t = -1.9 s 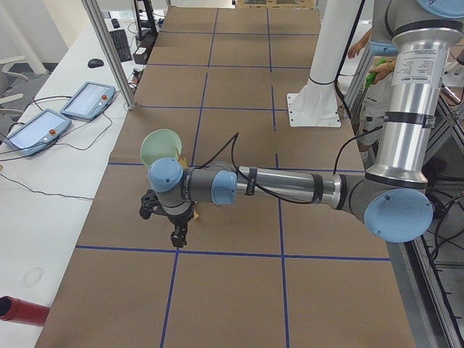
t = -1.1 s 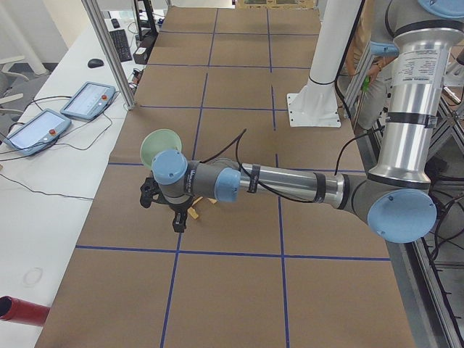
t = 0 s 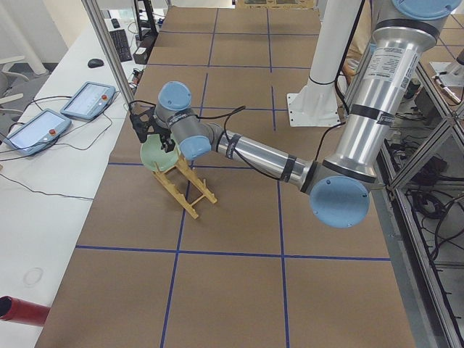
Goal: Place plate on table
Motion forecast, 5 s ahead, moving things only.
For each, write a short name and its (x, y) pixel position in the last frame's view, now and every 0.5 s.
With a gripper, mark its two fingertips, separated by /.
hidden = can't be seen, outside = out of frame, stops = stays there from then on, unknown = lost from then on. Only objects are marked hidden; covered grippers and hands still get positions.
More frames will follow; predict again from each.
pale green plate: (161, 150) (161, 150) (161, 150) (161, 151) (160, 151) (161, 142) (169, 128) (177, 114) (195, 119) (213, 127) (224, 129)
robot's left gripper: (163, 148)/(154, 126) (163, 139)/(150, 121) (162, 140)/(151, 124) (157, 141)/(150, 130) (152, 137)/(150, 134) (150, 122)/(149, 120) (150, 93)/(150, 92) (165, 93)/(164, 92) (191, 106)/(190, 105) (201, 117)/(201, 116) (208, 117)/(207, 117)

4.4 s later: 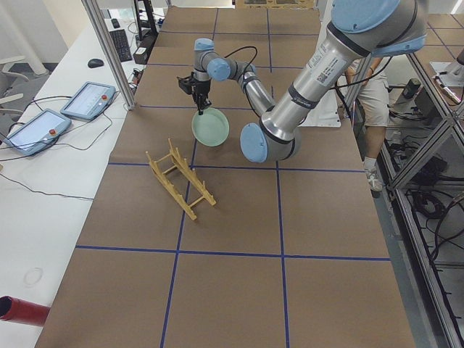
pale green plate: (210, 127) (222, 129) (233, 131) (238, 134) stops
robot's left gripper: (201, 115)/(200, 114) (206, 118)/(205, 118) (222, 122)/(221, 122) (226, 126)/(222, 125) (211, 107)/(202, 100) (177, 109)/(177, 96) (148, 157)/(159, 141) (166, 216)/(178, 193) (179, 224)/(188, 199) (178, 230)/(187, 205) (178, 235)/(187, 209)

